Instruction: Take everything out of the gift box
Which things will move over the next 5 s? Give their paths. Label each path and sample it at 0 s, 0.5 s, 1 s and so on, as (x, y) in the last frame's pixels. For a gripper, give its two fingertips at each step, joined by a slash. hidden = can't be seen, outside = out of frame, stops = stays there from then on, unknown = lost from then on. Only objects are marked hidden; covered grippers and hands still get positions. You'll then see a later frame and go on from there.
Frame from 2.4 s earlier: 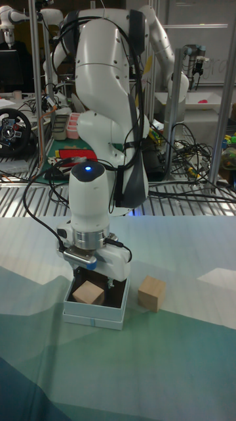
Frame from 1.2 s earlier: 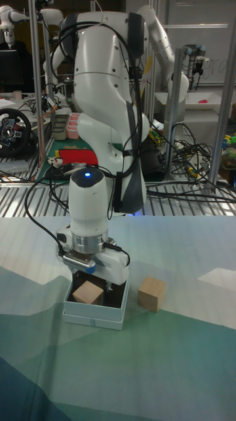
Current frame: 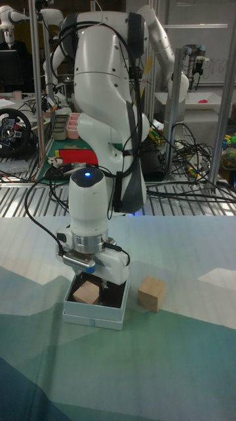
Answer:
wooden cube: (88, 300) (92, 293) (97, 284) (102, 278) (109, 271) (115, 263) (121, 265) (129, 267) (137, 269) (139, 270) (140, 269)
robot gripper: (81, 292)/(102, 301) (85, 285)/(106, 294) (89, 276)/(111, 285) (94, 269)/(116, 279) (100, 262)/(123, 271) (106, 255)/(129, 264) (112, 257)/(136, 266) (120, 259)/(144, 268) (128, 261)/(152, 270) (129, 261)/(153, 270) (129, 262)/(154, 269)

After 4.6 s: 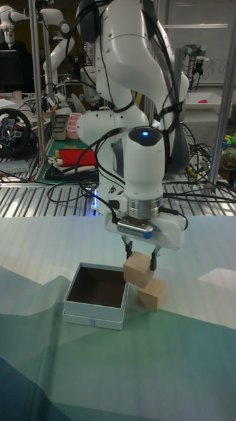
wooden cube: (139, 270) (140, 269) (144, 271) (151, 273) (156, 275) stops
robot gripper: (129, 261)/(153, 270) (129, 262)/(155, 269) (133, 264)/(159, 270) (140, 266)/(165, 273) (145, 268)/(171, 275) (145, 269)/(170, 276) (144, 268)/(171, 275) (141, 267)/(173, 275) (138, 263)/(173, 272) (133, 256)/(168, 263) (127, 248)/(163, 255)

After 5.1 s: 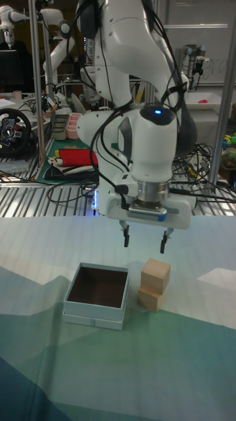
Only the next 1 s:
robot gripper: (126, 247)/(162, 253) (117, 246)/(154, 250) (106, 245)/(143, 247)

